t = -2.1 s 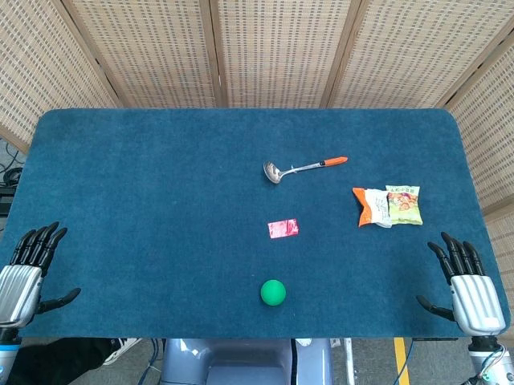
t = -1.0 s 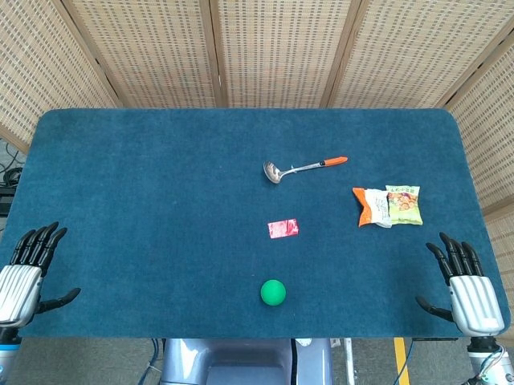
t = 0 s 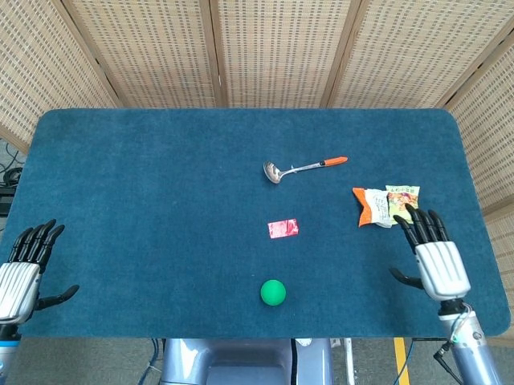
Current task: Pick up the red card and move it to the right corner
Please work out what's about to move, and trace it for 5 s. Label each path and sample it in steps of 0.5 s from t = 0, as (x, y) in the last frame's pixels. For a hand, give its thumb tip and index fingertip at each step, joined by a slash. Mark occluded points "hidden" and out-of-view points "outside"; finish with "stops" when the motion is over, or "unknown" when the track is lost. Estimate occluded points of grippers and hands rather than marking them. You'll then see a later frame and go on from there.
left hand: (78, 286)/(63, 226) (77, 285)/(62, 225) (78, 282)/(64, 222) (79, 281)/(67, 222) (78, 280)/(65, 221) (78, 280)/(66, 221) (81, 281)/(70, 223) (84, 284)/(74, 225) (86, 285)/(77, 226) stops
right hand: (391, 269)/(394, 217) (348, 245)/(336, 197) (334, 229)/(317, 185) (319, 232)/(301, 190) (309, 233)/(290, 193) (304, 233)/(286, 194) (299, 232)/(281, 193) (294, 231)/(275, 192) (293, 231)/(280, 198) (295, 231)/(286, 206) (297, 229)/(288, 206)

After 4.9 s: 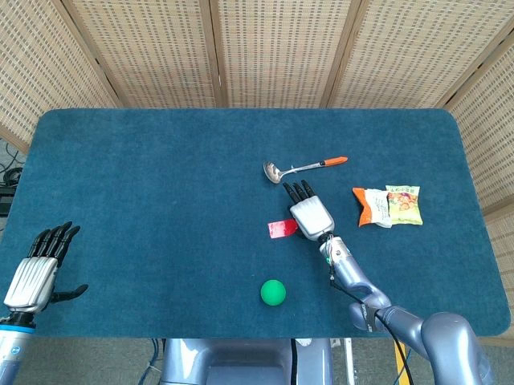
right hand: (298, 229)/(289, 207) (297, 229)/(287, 205) (301, 229)/(291, 204) (310, 230)/(299, 203) (306, 233)/(296, 206) (300, 232)/(291, 208) (298, 231)/(289, 207) (296, 231)/(287, 207) stops

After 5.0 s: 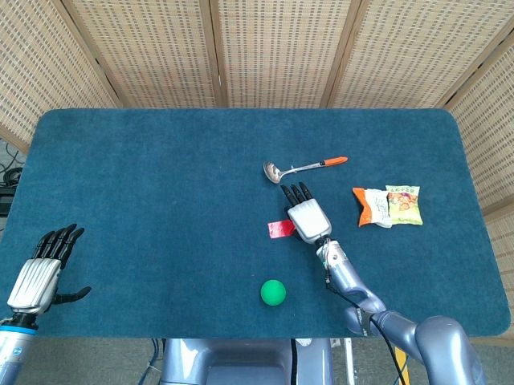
red card: (283, 229) (282, 229) (281, 229) (279, 229) (279, 229) (277, 229) (276, 227) (272, 227) (285, 216) (340, 209) (394, 268)
right hand: (294, 231)/(286, 209) (293, 229)/(286, 210) (292, 228)/(285, 211) (290, 225)/(284, 213) (288, 224)/(283, 213) (285, 222)/(279, 212) (282, 218)/(275, 208) (279, 215)/(272, 206) (294, 205)/(288, 196) (352, 205)/(353, 192) (410, 263)/(417, 229)

